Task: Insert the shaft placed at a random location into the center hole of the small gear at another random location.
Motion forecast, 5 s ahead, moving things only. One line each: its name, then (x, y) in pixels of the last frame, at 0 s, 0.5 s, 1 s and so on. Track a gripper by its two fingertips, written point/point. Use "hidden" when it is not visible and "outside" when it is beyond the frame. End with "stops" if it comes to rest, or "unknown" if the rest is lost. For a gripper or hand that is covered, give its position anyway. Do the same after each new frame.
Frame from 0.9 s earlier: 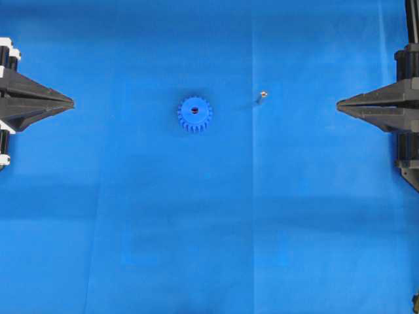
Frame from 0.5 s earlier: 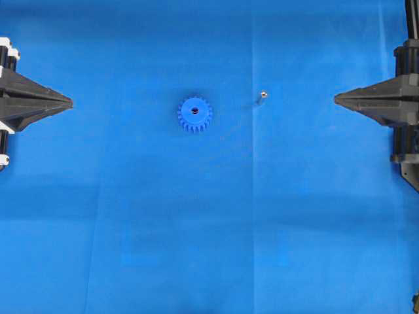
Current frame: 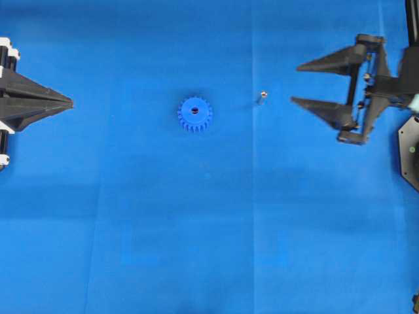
small metal shaft: (262, 97) (262, 97) (262, 97) (262, 97) (263, 96) (267, 91) (256, 91) (211, 97) (193, 101) (188, 103) (190, 104)
robot's right gripper: (295, 102)/(301, 66) (268, 101)/(279, 72) (257, 104)/(269, 78) (261, 98)/(262, 95) (262, 97)/(263, 94) (266, 90)/(267, 86) (258, 90)/(259, 86) (204, 97)/(205, 93) (182, 102)/(183, 99) stops

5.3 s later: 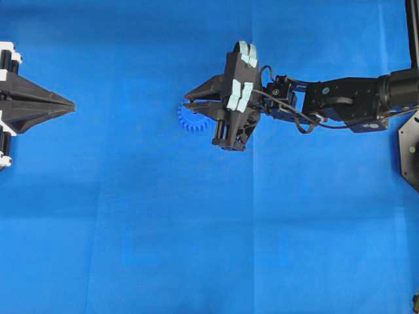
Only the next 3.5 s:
robot's right gripper: (186, 105)/(187, 101) (187, 107)/(188, 103) (189, 108)/(190, 105) (187, 103)/(188, 100) (188, 102)/(189, 98) (189, 106)/(190, 103) (191, 110)/(192, 107) (191, 112)/(192, 109)

